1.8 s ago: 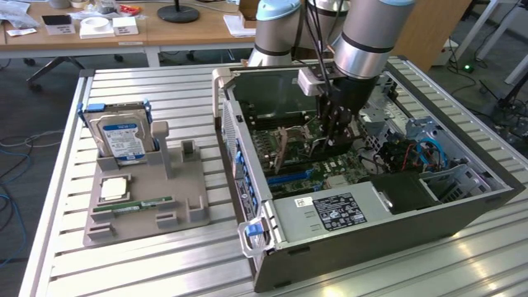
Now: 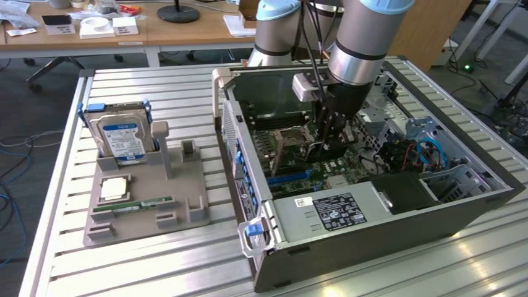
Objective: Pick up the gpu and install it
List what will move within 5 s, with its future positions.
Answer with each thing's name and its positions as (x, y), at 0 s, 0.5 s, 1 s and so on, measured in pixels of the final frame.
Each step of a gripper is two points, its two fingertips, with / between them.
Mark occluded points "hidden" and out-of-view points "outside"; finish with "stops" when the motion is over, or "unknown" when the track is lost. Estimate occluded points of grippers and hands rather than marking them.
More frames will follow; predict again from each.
black graphics card: (312, 153) (311, 154) (308, 154) (307, 155) (307, 155) (306, 156) (305, 157) (304, 158) (303, 158) stops
robot gripper: (324, 152)/(323, 147) (324, 152)/(322, 147) (321, 153)/(319, 148) (319, 153)/(318, 148) (318, 154)/(317, 149) (317, 155)/(316, 150) (316, 155)/(315, 150) (315, 156)/(313, 151) (314, 157)/(312, 152) (312, 157)/(311, 152) (310, 158)/(309, 153)

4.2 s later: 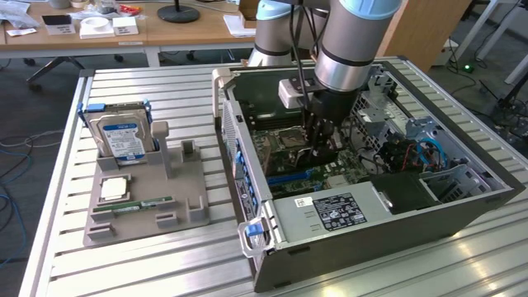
black graphics card: (303, 158) (301, 159) (300, 161) (298, 162) (298, 162) (298, 163) (297, 163) (296, 163) stops
robot gripper: (314, 157)/(312, 152) (311, 158)/(310, 153) (309, 159)/(308, 154) (307, 160)/(305, 155) (307, 161)/(305, 156) (307, 161)/(305, 156) (306, 161)/(304, 156) (305, 161)/(303, 157) stops

